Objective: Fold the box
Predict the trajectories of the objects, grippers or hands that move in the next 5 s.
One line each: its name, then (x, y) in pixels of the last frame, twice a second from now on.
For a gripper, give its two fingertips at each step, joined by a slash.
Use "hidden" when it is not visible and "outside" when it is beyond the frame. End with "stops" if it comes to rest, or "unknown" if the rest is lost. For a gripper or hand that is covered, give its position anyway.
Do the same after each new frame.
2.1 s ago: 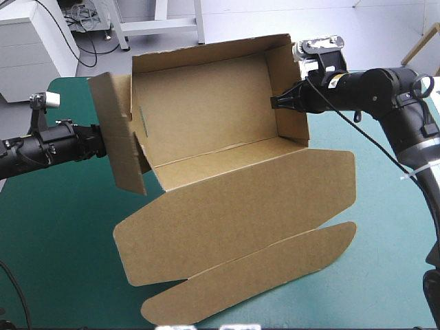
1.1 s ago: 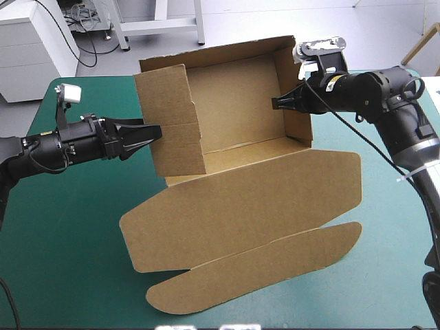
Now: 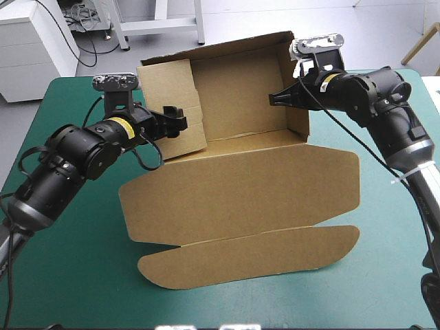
brown cardboard box: (239, 168) (240, 169) (237, 171) (233, 178) (237, 199) (236, 204) (244, 208) (251, 211) (252, 208) stops
left gripper: (166, 108)/(181, 111) (170, 101)/(182, 104) (162, 97)/(173, 99) (155, 103)/(163, 104) (168, 121)/(175, 122) (171, 125)/(178, 126) (169, 115)/(186, 117) (168, 104)/(194, 107) (167, 98)/(194, 102) (167, 114)/(191, 118) (168, 138)/(189, 141)
right gripper: (286, 93)/(292, 91) (286, 93)/(293, 91) (286, 95)/(292, 93) (286, 101)/(292, 100) (290, 122)/(297, 122) (291, 127)/(297, 126) (291, 127)/(297, 126) (292, 126)/(299, 126) stops

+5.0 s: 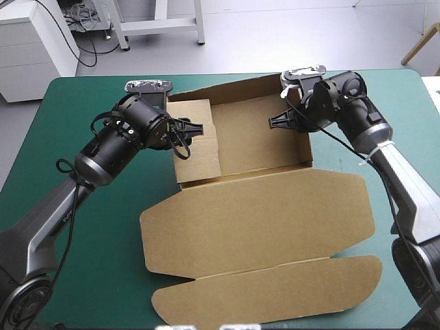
brown cardboard box: (255, 208) (257, 209) (258, 208) (257, 209) (250, 214) (241, 223) (241, 220) (243, 219) stops
left gripper: (168, 138)/(188, 141) (170, 139)/(197, 140) (175, 140)/(192, 140) (180, 140)/(186, 140) (183, 140)/(188, 140) (185, 146)/(190, 146) (185, 146)/(190, 146) (174, 122)/(187, 125) (162, 99)/(183, 103) (109, 66)/(141, 73) (39, 91)/(78, 101)
right gripper: (294, 124)/(300, 123) (295, 124)/(301, 123) (295, 124)/(302, 123) (297, 127)/(304, 126) (298, 136)/(305, 135) (291, 151)/(297, 151) (290, 153)/(300, 151) (287, 135)/(304, 134) (285, 118)/(308, 116) (290, 127)/(318, 124) (280, 142)/(309, 139)

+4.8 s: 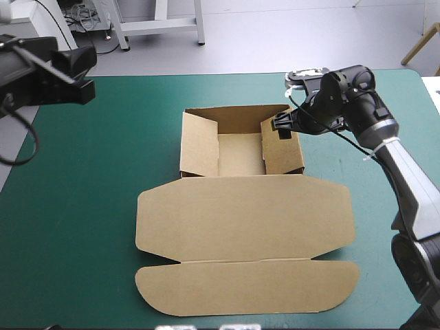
brown cardboard box: (245, 217) (245, 217) (264, 206) (298, 187) (362, 171) (376, 178) stops
left gripper: (51, 41)/(92, 51) (20, 171)/(54, 183) (28, 185)/(54, 196) (35, 194)/(55, 203) (41, 195)/(51, 202) (43, 196)/(48, 201) (38, 193)/(43, 199) (26, 189)/(32, 194) (16, 199)/(22, 204) (43, 244)/(49, 248) (66, 256)/(72, 259)
right gripper: (285, 137)/(313, 133) (273, 150)/(304, 147) (296, 138)/(313, 136) (341, 122)/(347, 121) outside (438, 135)/(439, 138) outside outside (391, 133)/(428, 135) (380, 190)/(396, 190) (379, 222)/(385, 221)

